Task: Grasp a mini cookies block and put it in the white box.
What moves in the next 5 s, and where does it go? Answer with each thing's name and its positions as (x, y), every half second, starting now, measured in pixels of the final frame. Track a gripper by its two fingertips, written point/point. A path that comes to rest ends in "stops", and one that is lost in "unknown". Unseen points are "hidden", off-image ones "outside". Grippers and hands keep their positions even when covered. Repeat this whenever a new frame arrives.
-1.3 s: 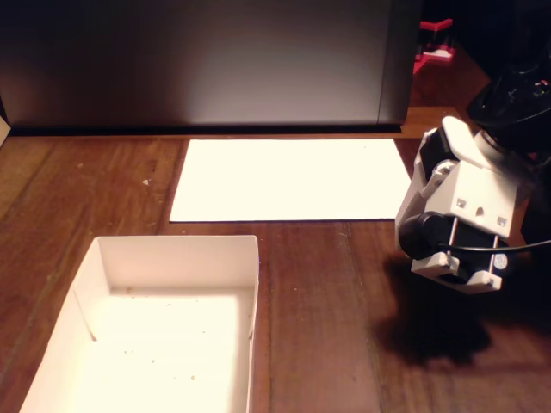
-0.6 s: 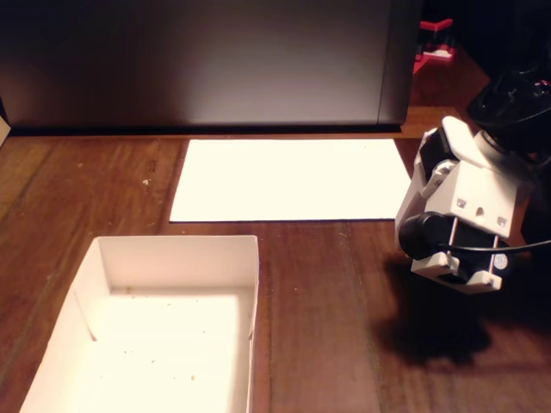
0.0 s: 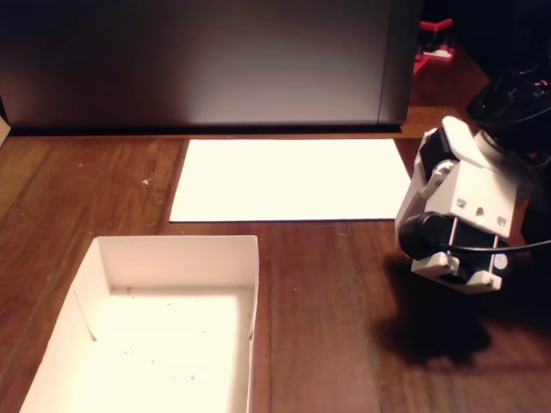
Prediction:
gripper: (398, 261)/(398, 261) (398, 261)/(398, 261) (398, 261)/(398, 261) (398, 261)/(398, 261) (398, 261)/(398, 261) (398, 261)/(398, 261) (398, 261)/(398, 261) (392, 257)/(392, 257) (375, 221)/(375, 221) (358, 135)/(358, 135) (348, 127)/(348, 127)

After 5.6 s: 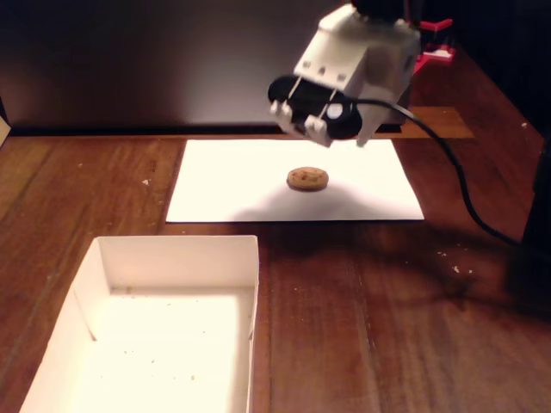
gripper: (340, 152)/(336, 150) (329, 171)/(297, 154) (322, 168)/(285, 149) (323, 187)/(279, 169) (324, 193)/(281, 178) (330, 200)/(288, 186) (323, 202)/(280, 188) (323, 202)/(280, 189) (324, 199)/(281, 185) (319, 201)/(274, 189) (318, 201)/(273, 189)

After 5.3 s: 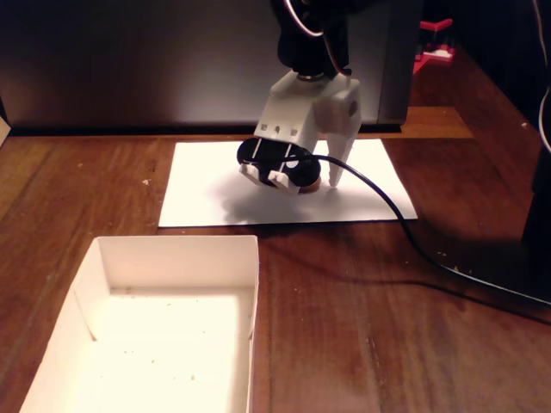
mini chocolate chip cookie: (301, 181) (301, 181) (301, 181) (302, 181) (303, 181) (297, 165) (283, 101) (268, 53) (248, 58) (225, 82) (199, 224)
gripper: (322, 196)/(279, 183) (319, 200)/(275, 187) (320, 202)/(276, 190) (318, 201)/(284, 190) (316, 200)/(288, 190) (314, 196)/(285, 186) (288, 117)/(257, 100) (272, 61)/(238, 36) (244, 68)/(202, 39) (228, 110)/(177, 80) (211, 252)/(152, 240)

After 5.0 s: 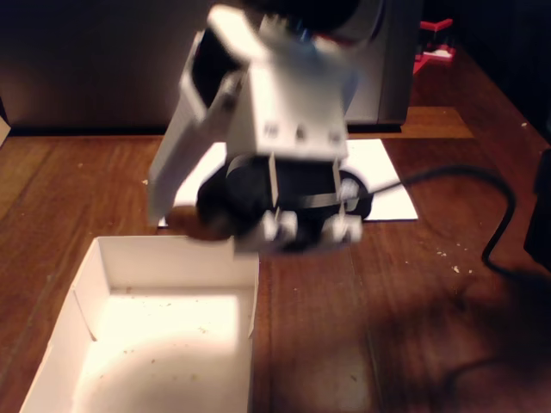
mini chocolate chip cookie: (199, 224) (169, 288) (160, 277) (148, 352) (145, 356) stops
gripper: (211, 252)/(152, 240) (178, 312)/(123, 305) (172, 302)/(117, 293) (182, 310)/(95, 300) (191, 300)/(191, 300) (184, 193)/(184, 193) (233, 85)/(232, 85) (306, 95)/(306, 95) (342, 157)/(342, 157) (372, 193)/(372, 193) (388, 227)/(388, 227)

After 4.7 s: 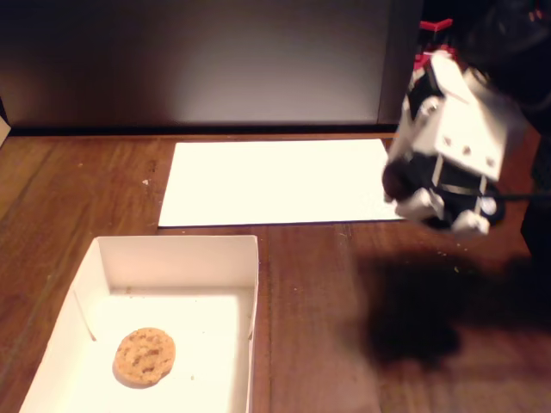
gripper: (380, 209)/(380, 209) (393, 235)/(393, 235) (411, 259)/(411, 259) (418, 266)/(418, 266) stops

